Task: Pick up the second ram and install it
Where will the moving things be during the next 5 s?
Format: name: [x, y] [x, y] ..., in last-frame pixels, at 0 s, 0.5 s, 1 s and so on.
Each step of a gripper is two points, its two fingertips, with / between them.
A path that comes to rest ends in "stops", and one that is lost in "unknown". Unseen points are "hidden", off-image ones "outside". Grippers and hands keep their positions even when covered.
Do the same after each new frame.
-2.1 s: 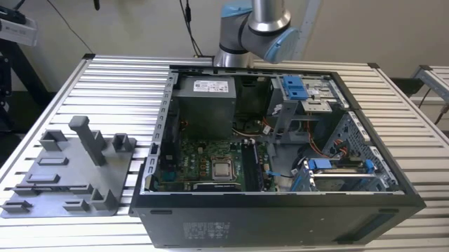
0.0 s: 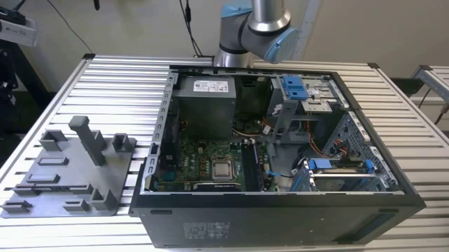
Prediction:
gripper: [11, 123]/outside [15, 126]/[0, 144] [18, 129]/[5, 147] [21, 130]/[7, 148] [21, 130]/[7, 148] [23, 133]/[10, 151] [26, 134]/[14, 152] [28, 136]/[16, 154] [29, 137]/[17, 155] stops

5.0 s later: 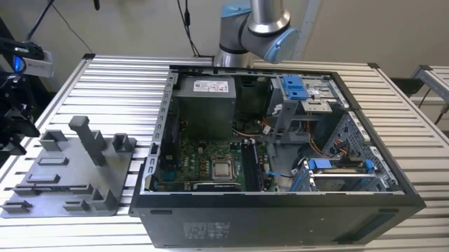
gripper: [30, 139]/[18, 157] [31, 142]/[20, 159] [34, 145]/[23, 163] [36, 148]/[26, 166] [38, 150]/[28, 168] [39, 153]/[29, 171] [41, 155]/[30, 173] [42, 158]/[32, 176] [43, 161]/[34, 179] [44, 163]/[35, 181] [46, 165]/[36, 182]

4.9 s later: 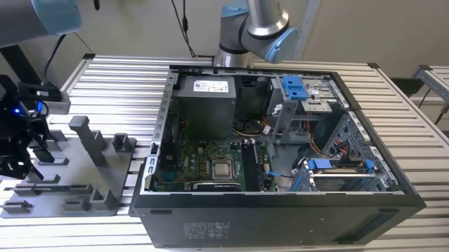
gripper: [45, 164]/[36, 182] [46, 166]/[37, 184] [46, 168]/[38, 185] [47, 169]/[38, 187] [48, 172]/[40, 189] [49, 173]/[40, 191] [49, 176]/[41, 193] [50, 178]/[42, 195] [50, 181]/[42, 198] stops

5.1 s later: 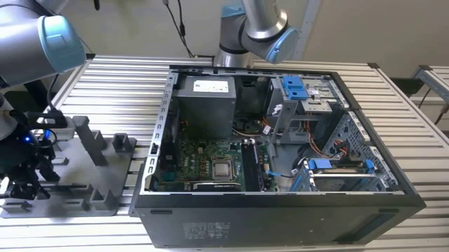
gripper: [51, 184]/[44, 201] [51, 184]/[44, 201] [51, 184]/[44, 200] [50, 187]/[46, 198] [50, 187]/[46, 198] [49, 191]/[47, 194] stops

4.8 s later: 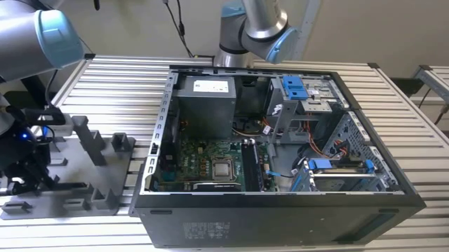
RAM stick: [48, 187] [48, 186] [47, 184] [46, 183] [45, 182] [44, 181] [43, 180] [42, 178] [40, 177] [39, 174] [37, 173]
gripper: [47, 190]/[46, 191] [46, 189]/[45, 191] [45, 188]/[44, 190] [44, 187]/[43, 189] [42, 185]/[41, 187] [41, 184]/[40, 186] [40, 183]/[39, 185] [38, 182]/[38, 183] [37, 180]/[36, 181] [34, 177]/[34, 179] [33, 176]/[32, 178]

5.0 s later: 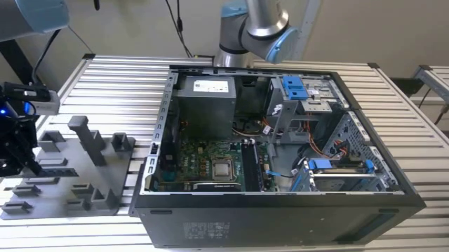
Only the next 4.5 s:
RAM stick: [37, 173] [36, 171] [34, 169] [32, 168] [30, 166] [29, 164] [27, 162] [24, 159] [22, 156] [20, 155]
gripper: [33, 176]/[32, 178] [31, 174]/[30, 176] [29, 172]/[28, 174] [27, 171]/[26, 173] [25, 169]/[24, 171] [23, 168]/[22, 169] [21, 165]/[20, 167] [18, 163]/[17, 165] [15, 160]/[14, 161] [12, 156]/[10, 158]

